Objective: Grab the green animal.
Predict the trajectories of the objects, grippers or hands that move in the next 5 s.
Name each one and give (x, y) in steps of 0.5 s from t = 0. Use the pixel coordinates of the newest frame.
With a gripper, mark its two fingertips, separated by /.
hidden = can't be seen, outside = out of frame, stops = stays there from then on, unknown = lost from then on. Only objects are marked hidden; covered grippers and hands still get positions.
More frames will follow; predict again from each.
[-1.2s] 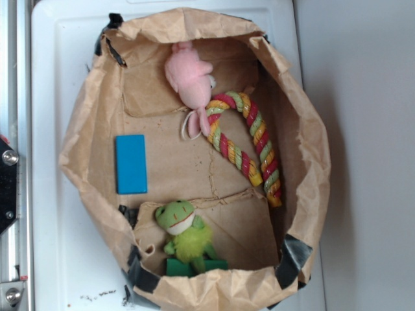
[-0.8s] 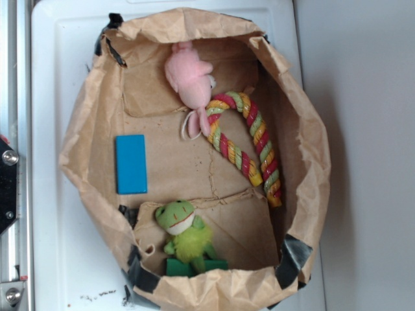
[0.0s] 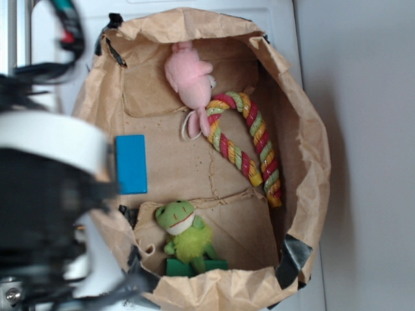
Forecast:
black robot gripper: (26, 133)/(23, 240) (126, 139)/(116, 248) (187, 146)/(172, 248) (201, 163)/(180, 249) (192, 177)/(171, 255) (189, 181)/(169, 258) (199, 184)/(174, 257) (221, 188)/(185, 255) (222, 186)/(182, 249) (210, 192)/(168, 249) (205, 195)/(163, 248)

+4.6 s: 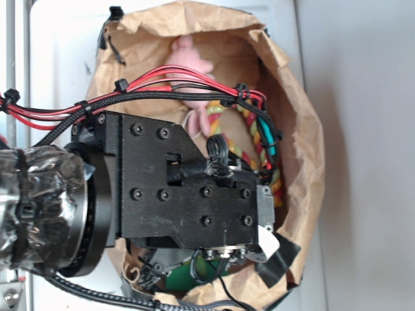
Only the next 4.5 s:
green plush frog: (185, 235) (185, 235) (185, 235) hidden hidden hidden hidden hidden (222, 209) (228, 184)
black robot gripper: (209, 193)/(166, 249) (204, 195)/(162, 247) (200, 199)/(160, 246) (198, 202)/(162, 246) (196, 206)/(166, 245) (194, 215)/(175, 238) (193, 218)/(178, 238) (204, 205)/(193, 228) (215, 192)/(207, 219) (219, 167)/(212, 196)

